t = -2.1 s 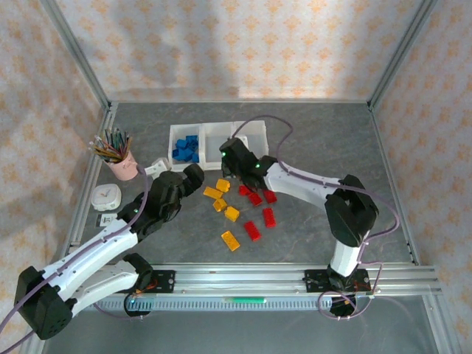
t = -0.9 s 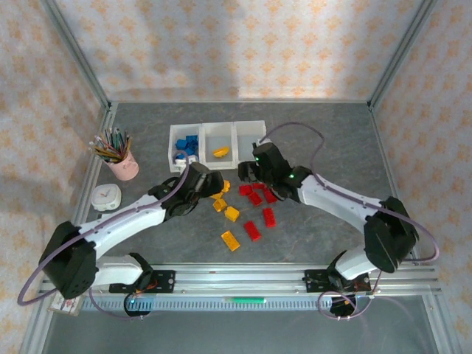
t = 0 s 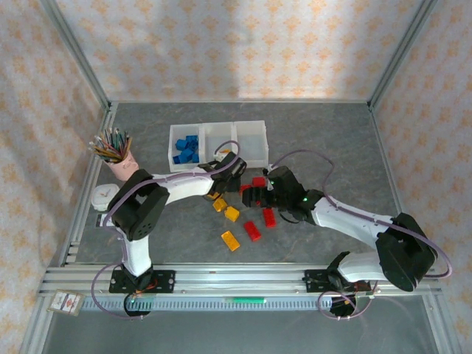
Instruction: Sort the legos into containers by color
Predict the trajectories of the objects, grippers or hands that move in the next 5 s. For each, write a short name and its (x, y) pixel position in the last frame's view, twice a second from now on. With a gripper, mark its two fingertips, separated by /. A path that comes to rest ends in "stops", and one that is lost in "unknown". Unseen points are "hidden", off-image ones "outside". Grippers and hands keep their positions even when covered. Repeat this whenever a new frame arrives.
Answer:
robot's left gripper: (216, 181)/(233, 181) (219, 182)/(229, 182) (215, 148)/(225, 145) (213, 139)/(229, 134) (210, 147)/(229, 142) (202, 187)/(223, 179) (202, 195)/(223, 185) (208, 191)/(226, 183) (204, 194)/(222, 185) (210, 191)/(223, 185) (214, 188)/(223, 184)
robot's right gripper: (245, 195)/(266, 195) (245, 195)/(266, 194) (245, 174)/(268, 175) (250, 167)/(272, 169) (249, 169)/(271, 170) (245, 197)/(266, 194) (246, 198)/(267, 195) (247, 197)/(268, 195) (248, 195)/(269, 193) (250, 195)/(271, 194) (251, 196)/(272, 195)

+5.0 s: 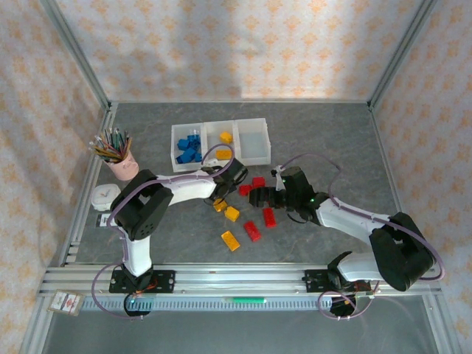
robot's left gripper: (214, 188)/(223, 184) (215, 186)/(219, 184) (208, 191)/(221, 185) (211, 192)/(222, 188) (217, 185)/(224, 182) (220, 150)/(227, 147) (210, 154)/(225, 150) (208, 196)/(228, 193) (211, 204)/(228, 200) (215, 203)/(225, 200) (219, 163)/(228, 159)
robot's right gripper: (251, 196)/(272, 195) (251, 195)/(272, 195) (251, 194)/(271, 194) (252, 193)/(272, 193) (252, 192)/(272, 192) (253, 188)/(273, 188) (253, 185)/(274, 185) (255, 195)/(276, 195) (256, 198)/(276, 198) (255, 199)/(276, 198) (254, 191)/(275, 192)

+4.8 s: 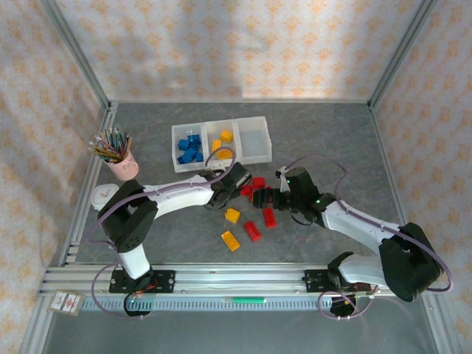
small yellow brick: (232, 215) (232, 215) (232, 215) (232, 215) hidden hidden hidden hidden (221, 150) stops
robot's left gripper: (219, 191)/(228, 188) (213, 139)/(223, 135) (209, 148)/(226, 142) (225, 204)/(246, 205) (223, 210)/(241, 212) (222, 200)/(233, 200) (213, 140)/(223, 136) (205, 140)/(223, 134) (178, 188)/(204, 181) (168, 205)/(193, 196) (168, 208)/(191, 197)
robot's right gripper: (255, 198)/(276, 198) (253, 183)/(274, 185) (254, 184)/(275, 186) (261, 197)/(283, 199) (265, 201)/(286, 205) (264, 197)/(285, 200) (259, 181)/(281, 184) (257, 178)/(279, 180) (233, 220)/(253, 211) (224, 243)/(240, 232) (227, 238)/(233, 234)

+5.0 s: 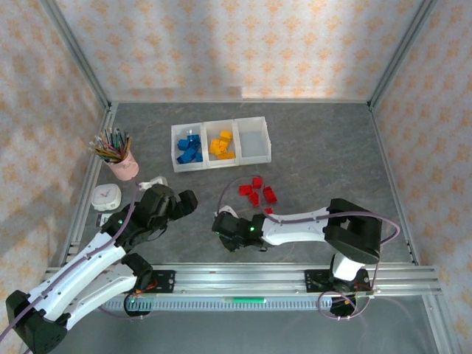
small red brick: (257, 182) hidden (258, 182) (258, 182) hidden hidden hidden hidden (245, 136) stops
robot's left gripper: (168, 208)/(191, 197) (175, 192)/(198, 180) (180, 180)/(203, 167) (187, 179)/(210, 168) (196, 192)/(219, 183) (197, 193)/(219, 183) (198, 191)/(220, 181) (203, 179)/(227, 168) (209, 180)/(232, 171) (214, 194)/(238, 186) (214, 195)/(238, 187)
robot's right gripper: (227, 238)/(233, 233) (224, 171)/(231, 170) (216, 136)/(227, 134) (228, 142)/(245, 140) (249, 175)/(268, 173) (253, 181)/(266, 179) (252, 162)/(261, 162) (247, 133)/(260, 133) (260, 154)/(277, 155) (264, 196)/(278, 196) (268, 193)/(274, 193)

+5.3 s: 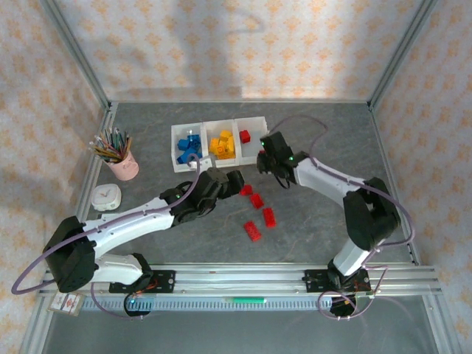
long red brick: (264, 158) (262, 153) (259, 148) (257, 144) hidden hidden hidden (257, 144) stops
medium red brick: (256, 201) hidden hidden hidden hidden hidden hidden (252, 151) stops
robot's left gripper: (213, 184)/(237, 176) (205, 171)/(228, 161) (206, 183)/(229, 175) (201, 191)/(224, 183) (200, 193)/(224, 185) (206, 183)/(229, 174) (206, 172)/(229, 162) (209, 170)/(232, 160) (217, 186)/(241, 180) (211, 204)/(235, 200) (211, 203)/(235, 198)
robot's right gripper: (262, 162)/(268, 162) (250, 135)/(263, 135) (257, 174)/(273, 173) (251, 205)/(266, 201) (254, 199)/(260, 197) (258, 162)/(265, 161) (252, 134)/(260, 134) (254, 139)/(269, 140) (269, 179)/(287, 179) (264, 213)/(281, 211) (266, 218)/(275, 217)

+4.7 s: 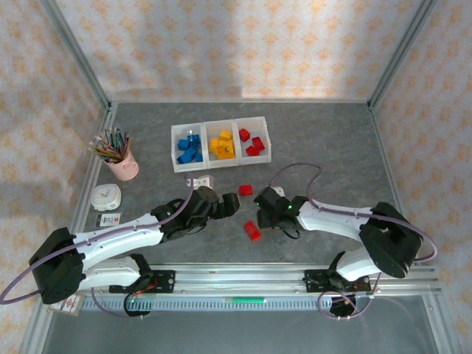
robot's left gripper: (212, 203)/(235, 199) (211, 203)/(235, 198) (212, 188)/(236, 182) (202, 172)/(224, 162) (204, 172)/(227, 163) (201, 181)/(224, 174) (196, 191)/(218, 183) (195, 191)/(217, 182) (194, 190)/(216, 182) (187, 191)/(209, 181) (188, 193)/(210, 183)
robot's right gripper: (264, 219)/(280, 217) (267, 217)/(273, 216) (262, 172)/(269, 172) (256, 137)/(263, 137) (250, 136)/(264, 137) (253, 171)/(271, 170) (243, 191)/(263, 189) (234, 188)/(252, 186) (228, 191)/(247, 187) (225, 188)/(240, 183) (230, 184)/(238, 181)

